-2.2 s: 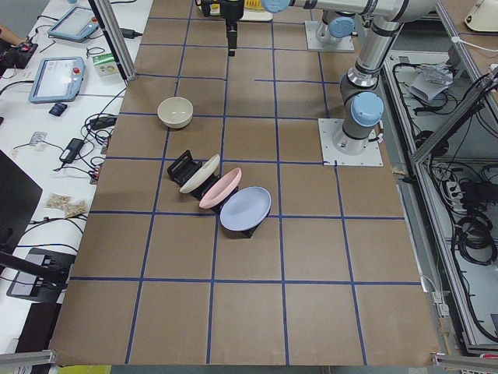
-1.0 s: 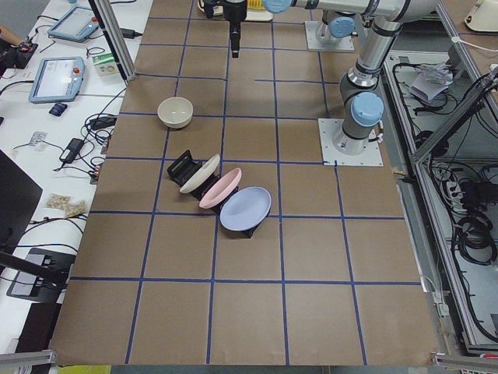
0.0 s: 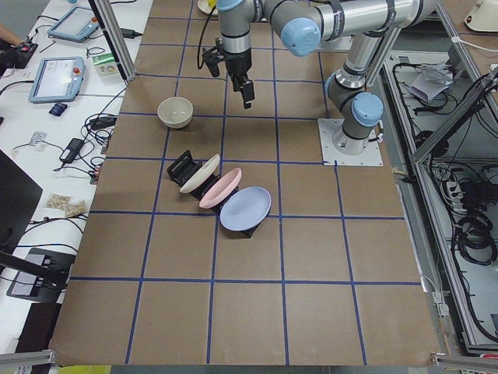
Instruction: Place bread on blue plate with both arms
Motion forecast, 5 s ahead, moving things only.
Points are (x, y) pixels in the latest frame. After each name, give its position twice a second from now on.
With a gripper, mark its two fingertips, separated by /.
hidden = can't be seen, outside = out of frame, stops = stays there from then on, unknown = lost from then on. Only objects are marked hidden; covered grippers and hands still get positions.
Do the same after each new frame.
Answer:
robot's left gripper: (251, 119)/(239, 103) (267, 175)/(250, 158) (279, 214)/(260, 198) (275, 225)/(256, 210) (272, 230)/(255, 215) (266, 230)/(256, 221) (262, 223)/(261, 222) (261, 220)/(260, 219) (262, 214)/(262, 214) (261, 216)/(259, 213) (264, 221)/(259, 217)
robot's right gripper: outside outside outside outside (247, 3)/outside (250, 8)/outside (253, 10)/(257, 1) (254, 11)/(257, 3) (253, 9)/(254, 7) (247, 1)/outside outside

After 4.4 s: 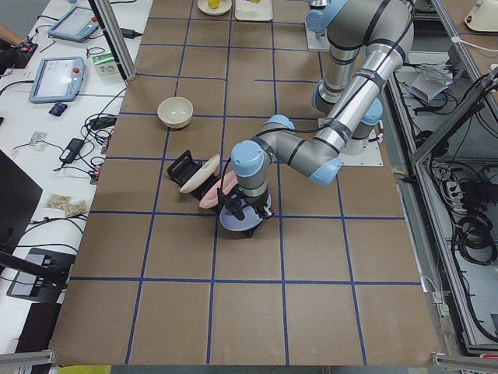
blue plate: (245, 209) (245, 209) (245, 209) (247, 208) (252, 204) (255, 167) (255, 127) (245, 107) (234, 90) (223, 72) (224, 72)
yellow ridged bread: hidden hidden hidden hidden hidden hidden (235, 1) (235, 3) (235, 5) (236, 8) (234, 23)
robot's left gripper: (260, 215)/(260, 215) (264, 220)/(258, 215) (265, 224)/(261, 220) (261, 220)/(261, 220) (267, 217)/(267, 217) (281, 187)/(281, 187) (268, 140)/(268, 140) (237, 102)/(237, 102) (226, 84)/(226, 84) (229, 84)/(229, 84) (232, 84)/(232, 84)
robot's right gripper: (248, 3)/(249, 1) outside outside outside outside (234, 3)/(235, 2) (235, 7)/(236, 6) (236, 8)/(236, 7) (236, 11)/(237, 9) (238, 16)/(239, 15) (237, 29)/(237, 27)

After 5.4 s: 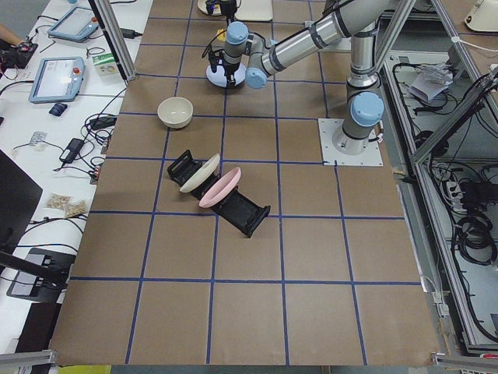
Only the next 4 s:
yellow ridged bread: (232, 37) (231, 49) (230, 62) (230, 70) (230, 75) stops
robot's left gripper: (229, 86)/(228, 79) (220, 84)/(219, 68) (228, 71)/(229, 55) (224, 64)/(224, 48) (225, 63)/(225, 47) stops
robot's right gripper: (234, 41)/(234, 40) (231, 56)/(231, 55) (231, 70)/(231, 69) (230, 75)/(230, 74) (230, 77)/(231, 73) (229, 74)/(230, 64) (229, 52)/(231, 41) (229, 22)/(233, 12) (233, 5)/outside

